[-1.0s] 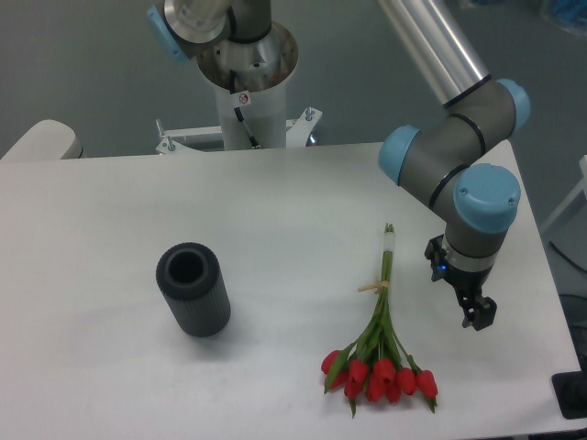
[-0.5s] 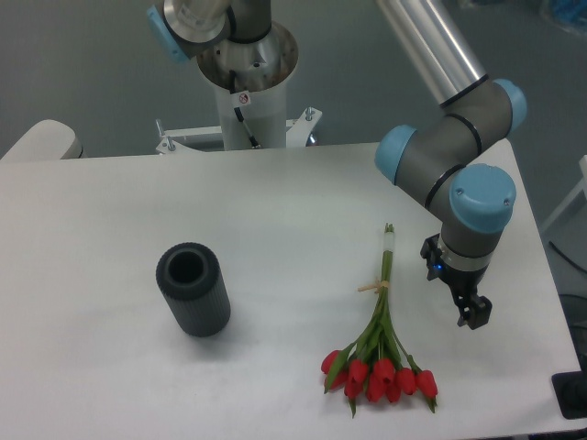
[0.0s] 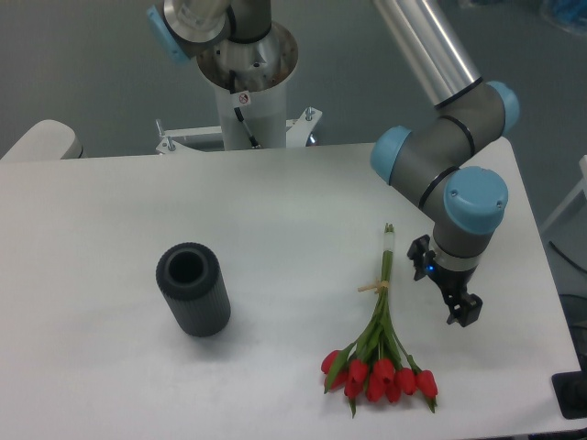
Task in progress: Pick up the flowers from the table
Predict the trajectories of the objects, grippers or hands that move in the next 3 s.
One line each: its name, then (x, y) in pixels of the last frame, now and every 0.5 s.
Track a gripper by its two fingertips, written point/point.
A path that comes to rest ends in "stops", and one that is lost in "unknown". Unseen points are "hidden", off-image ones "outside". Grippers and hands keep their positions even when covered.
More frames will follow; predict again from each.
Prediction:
bouquet of red tulips: (381, 337) (381, 337) (381, 337) (378, 337) (373, 337) (386, 345) (399, 351)
gripper: (453, 318)/(423, 277) (429, 317)/(391, 284) (407, 313)/(366, 286) (400, 315)/(358, 293) (384, 313)/(378, 311) (393, 318)/(393, 318) (412, 324)/(412, 324)

